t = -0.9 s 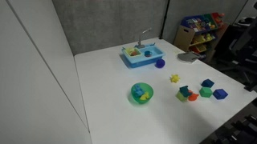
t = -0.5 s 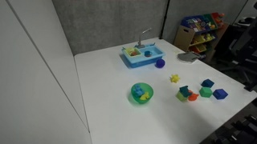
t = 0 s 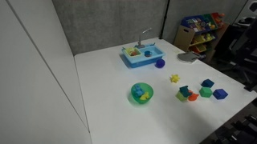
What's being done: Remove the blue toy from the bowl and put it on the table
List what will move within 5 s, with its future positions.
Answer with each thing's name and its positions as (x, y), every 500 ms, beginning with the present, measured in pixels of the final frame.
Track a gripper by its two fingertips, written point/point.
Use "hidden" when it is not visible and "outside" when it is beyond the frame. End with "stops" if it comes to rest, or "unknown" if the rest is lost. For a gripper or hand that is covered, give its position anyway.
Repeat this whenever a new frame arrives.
gripper: (239, 58)/(230, 67) (225, 54)/(216, 64) (201, 56)/(193, 65) (180, 59)/(172, 67) (164, 65)/(157, 73) (164, 66)/(157, 73) (159, 70)/(152, 77) (153, 77)/(147, 83) (149, 83)/(143, 89) (145, 86)/(138, 92) (141, 87)/(134, 94)

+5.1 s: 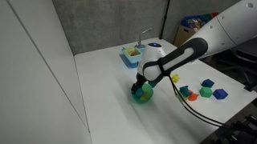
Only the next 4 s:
blue toy figure: (139, 91) (137, 91) (134, 84) (141, 75) (160, 74) (173, 78) (176, 86) (176, 88) (176, 88)
gripper: (140, 88)/(134, 94) (138, 90)/(135, 92) (134, 82)/(133, 84) (141, 70)/(139, 71) (161, 68)/(159, 69) (176, 76)/(174, 77) (182, 75)/(175, 78) (191, 69)/(182, 72) (204, 62)/(193, 66)

